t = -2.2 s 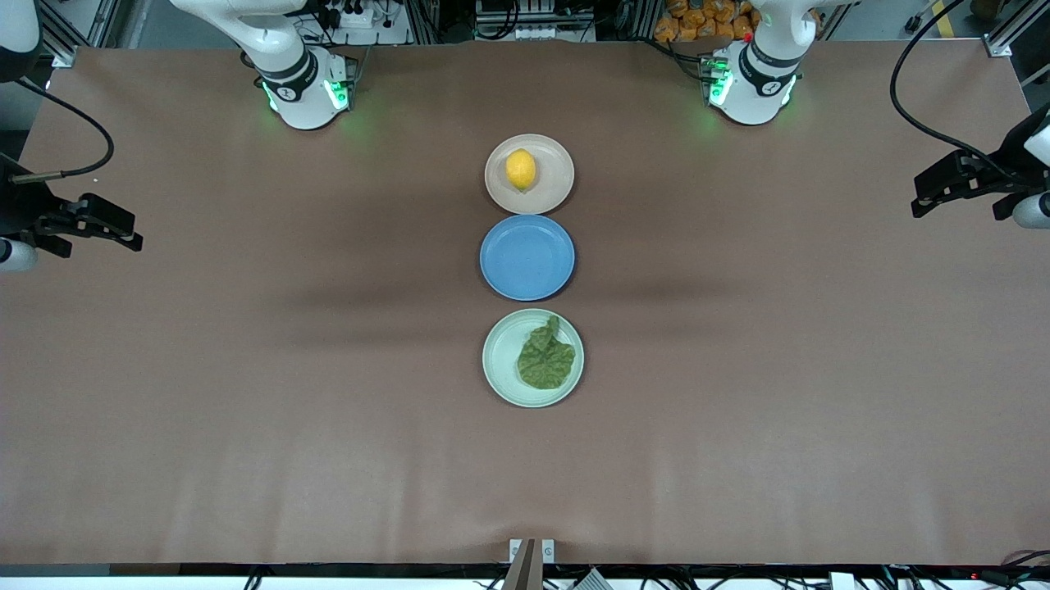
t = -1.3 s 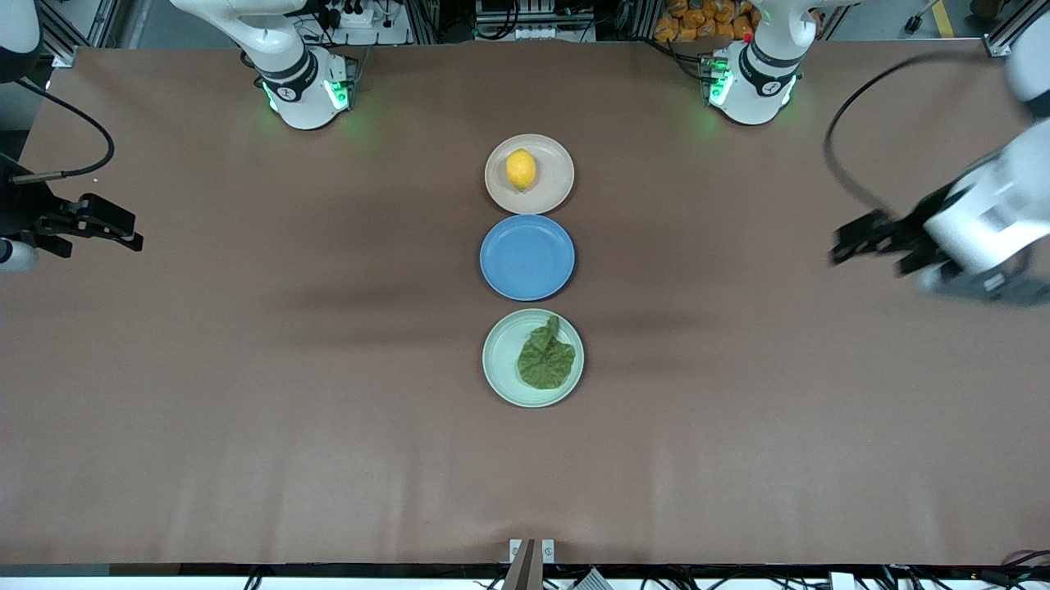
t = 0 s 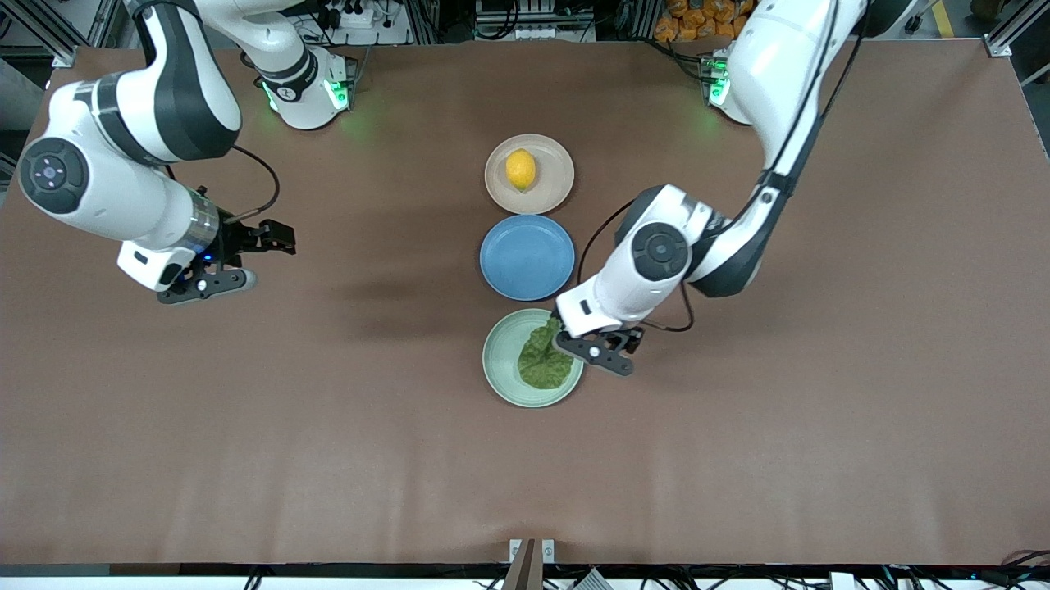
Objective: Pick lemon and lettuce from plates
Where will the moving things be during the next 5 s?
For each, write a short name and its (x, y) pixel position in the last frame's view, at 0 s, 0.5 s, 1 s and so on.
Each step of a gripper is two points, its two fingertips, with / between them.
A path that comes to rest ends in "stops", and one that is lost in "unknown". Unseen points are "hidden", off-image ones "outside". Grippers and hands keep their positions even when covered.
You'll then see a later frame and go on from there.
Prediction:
green lettuce leaf: (545, 356) (545, 356) (545, 356) (545, 356) (567, 370) (644, 381) (731, 377) (772, 373) (758, 369) stops
robot's left gripper: (565, 325)/(610, 345) (529, 325)/(569, 346) (526, 329)/(560, 346) (536, 337)/(548, 343) (540, 351)/(541, 352) (631, 350)/(632, 351) (760, 362)/(762, 363) (772, 357)/(776, 357) (765, 363)/(798, 366) (834, 340)/(891, 343) (909, 286)/(977, 286)
robot's right gripper: (240, 261)/(290, 249) (294, 242)/(342, 233) (328, 234)/(373, 225) (344, 230)/(388, 223) (368, 229)/(411, 224) (403, 220)/(446, 219) (454, 194)/(496, 194) (500, 164)/(540, 162) (501, 163)/(540, 162) (502, 166)/(537, 165) (506, 170)/(533, 170)

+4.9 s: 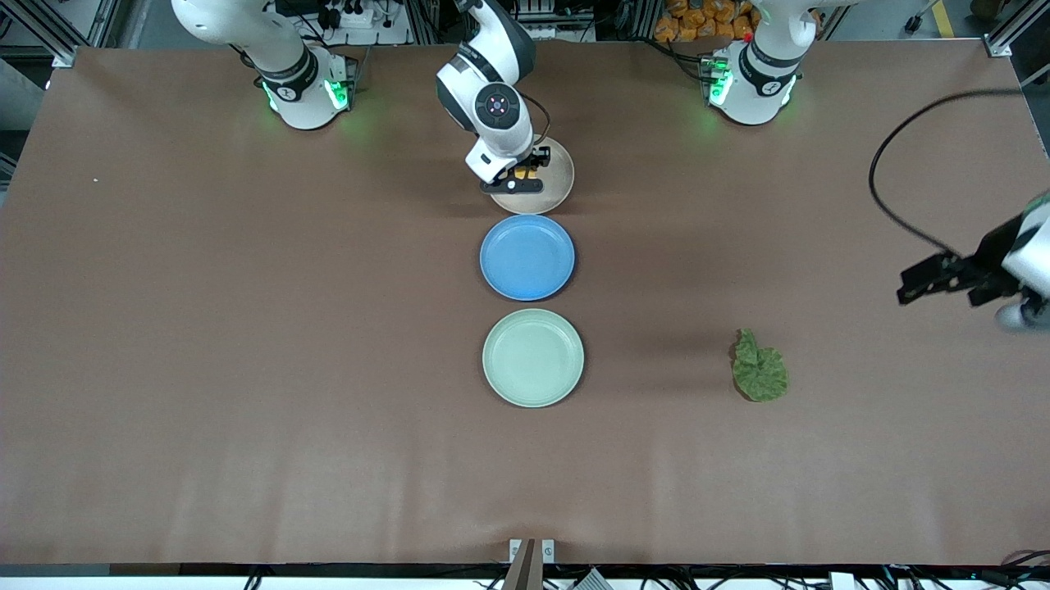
yellow lemon: (520, 169) (487, 198) (413, 240) (342, 284) (317, 303) (292, 321) stops
robot's left gripper: (900, 302)/(966, 303) (917, 238)/(990, 240) (911, 211)/(984, 213) (903, 218)/(974, 219) (901, 224)/(971, 226) (899, 229)/(969, 231) (902, 230)/(973, 233) (902, 237)/(973, 239) (906, 236)/(978, 239) (899, 231)/(972, 235) (899, 229)/(973, 234)
robot's right gripper: (507, 167)/(534, 167) (476, 191)/(505, 193) (407, 230)/(438, 236) (306, 280)/(338, 283) (262, 308)/(293, 306) (261, 322)/(298, 318) (248, 329)/(291, 325) (201, 308)/(248, 304) (153, 273)/(206, 269) (105, 249)/(165, 244) (58, 228)/(126, 222)

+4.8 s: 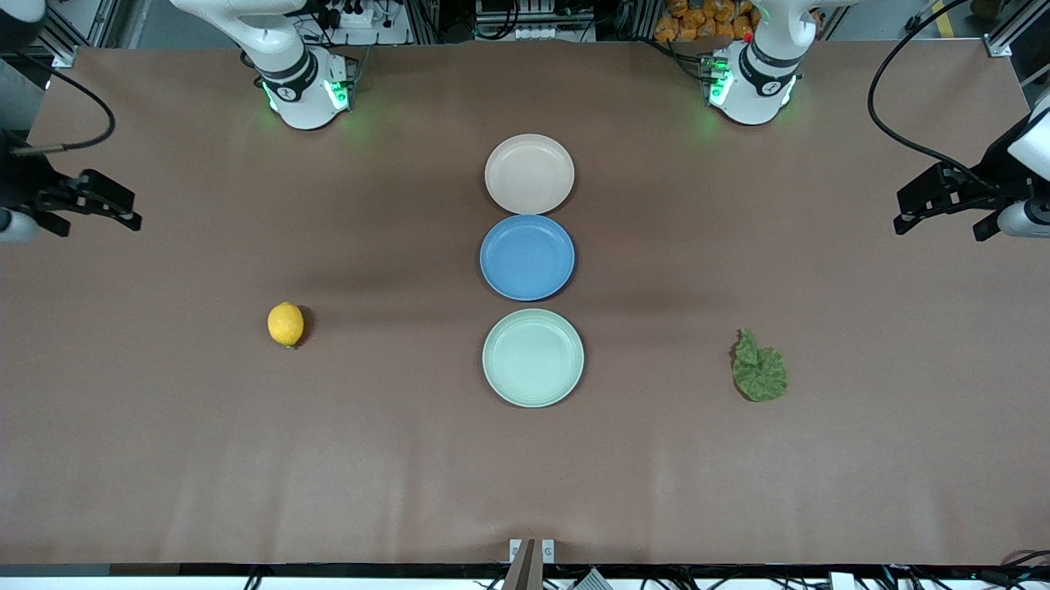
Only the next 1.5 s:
robot's right gripper: (73, 231)/(139, 226) (52, 226)/(122, 220) stops

